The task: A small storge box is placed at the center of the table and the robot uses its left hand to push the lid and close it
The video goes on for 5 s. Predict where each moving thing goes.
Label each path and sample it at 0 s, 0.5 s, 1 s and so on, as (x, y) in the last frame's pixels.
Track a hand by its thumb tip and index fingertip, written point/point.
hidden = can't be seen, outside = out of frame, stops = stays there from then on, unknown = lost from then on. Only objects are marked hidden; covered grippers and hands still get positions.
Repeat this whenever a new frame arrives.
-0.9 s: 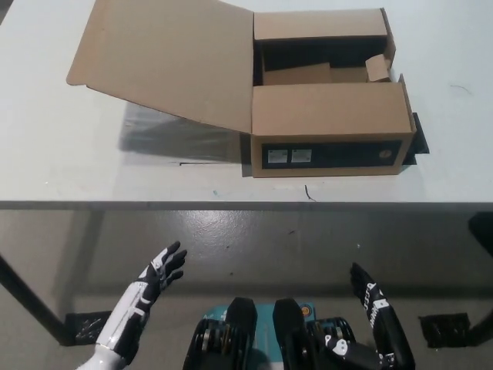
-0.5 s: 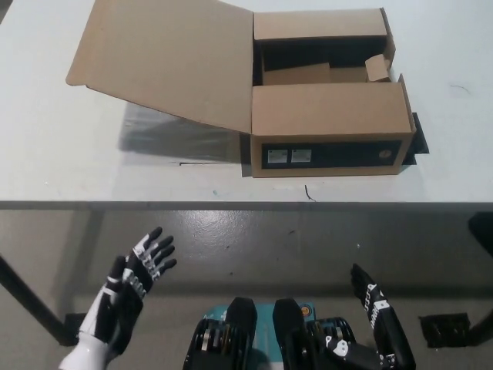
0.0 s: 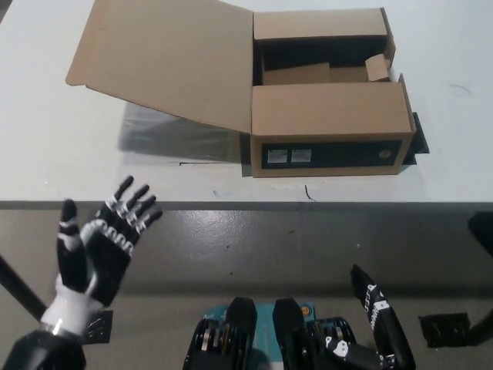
brown cardboard box lid: (169, 55) (169, 55) (169, 55) (169, 55) (169, 55) (171, 46) (261, 42) (332, 66) (340, 68) (339, 62) (344, 63)
left robot hand: (69, 201)/(130, 178) (22, 156)/(103, 134) (26, 136)/(111, 113) (51, 136)/(131, 121) (76, 120)/(146, 115) (77, 57)/(143, 60) (154, 6)/(221, 18) (282, 31)/(317, 53) (322, 58)/(349, 73) (271, 120)/(316, 116) (180, 244)/(220, 225)
right robot hand: (317, 338)/(355, 266) (317, 338)/(354, 266) (314, 339)/(350, 264) (312, 337)/(349, 261) (311, 334)/(348, 258) (310, 333)/(347, 257) (308, 334)/(344, 258) (307, 335)/(343, 258) stops

